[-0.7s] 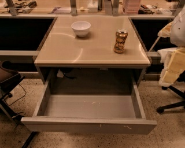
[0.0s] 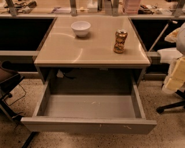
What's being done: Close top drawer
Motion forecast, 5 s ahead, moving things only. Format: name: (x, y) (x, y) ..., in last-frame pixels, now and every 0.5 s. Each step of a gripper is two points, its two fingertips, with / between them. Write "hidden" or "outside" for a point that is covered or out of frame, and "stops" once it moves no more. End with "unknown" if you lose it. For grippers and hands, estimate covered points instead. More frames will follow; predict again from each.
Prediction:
white gripper with yellow fingers: (165, 40)/(166, 91) (171, 59)/(167, 112) (171, 72)/(165, 125) (168, 88)/(164, 136) (170, 117)/(166, 147) (165, 118)/(162, 147) (160, 118)/(157, 147) (156, 124)/(154, 147) (153, 130)/(150, 147) (138, 138)/(136, 147) (127, 131)/(123, 147)

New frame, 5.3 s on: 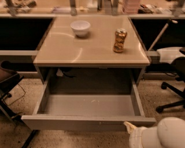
grey drawer: (90, 100) (91, 95) (91, 94) (91, 91) (91, 88) (91, 86) (91, 86) (91, 84) (90, 83) (90, 81) (90, 80)
white gripper with yellow fingers: (124, 122)/(119, 147) (124, 116)/(117, 147) (121, 113)/(113, 147) (115, 108)/(108, 144) (109, 104)/(103, 140) (106, 100)/(100, 138) (108, 100)/(101, 137) (113, 96)/(105, 129) (113, 93)/(106, 121) (113, 89)/(104, 117) (111, 86)/(102, 112)

